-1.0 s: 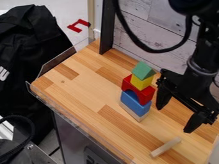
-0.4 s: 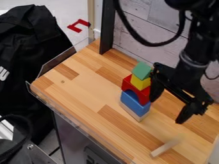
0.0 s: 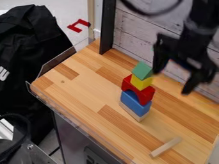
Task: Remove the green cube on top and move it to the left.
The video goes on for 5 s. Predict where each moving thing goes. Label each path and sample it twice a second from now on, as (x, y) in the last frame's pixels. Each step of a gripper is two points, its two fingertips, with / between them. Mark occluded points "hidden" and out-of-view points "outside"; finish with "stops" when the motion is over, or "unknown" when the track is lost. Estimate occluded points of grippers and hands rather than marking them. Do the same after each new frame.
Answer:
green triangular block: (143, 71) (143, 71) (143, 71) (143, 71) (143, 71) (143, 71) (143, 71) (142, 71) (143, 54) (105, 46) (79, 54)
black robot gripper: (155, 73)/(184, 94) (133, 37)/(163, 54) (125, 39)/(154, 54) (126, 50)/(153, 65) (128, 58)/(153, 72) (128, 64)/(153, 79) (129, 70)/(150, 83) (129, 72)/(147, 83) (129, 58)/(147, 67) (93, 52)/(112, 58) (68, 60)/(86, 64)

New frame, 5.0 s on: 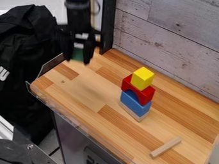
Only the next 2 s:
green triangular block: (79, 54) (81, 79) (80, 86) (81, 88) (81, 89)
black robot gripper: (68, 60)/(86, 64) (71, 85)/(88, 88) (71, 92)/(87, 95) (76, 67)/(99, 72) (81, 42)/(110, 48)

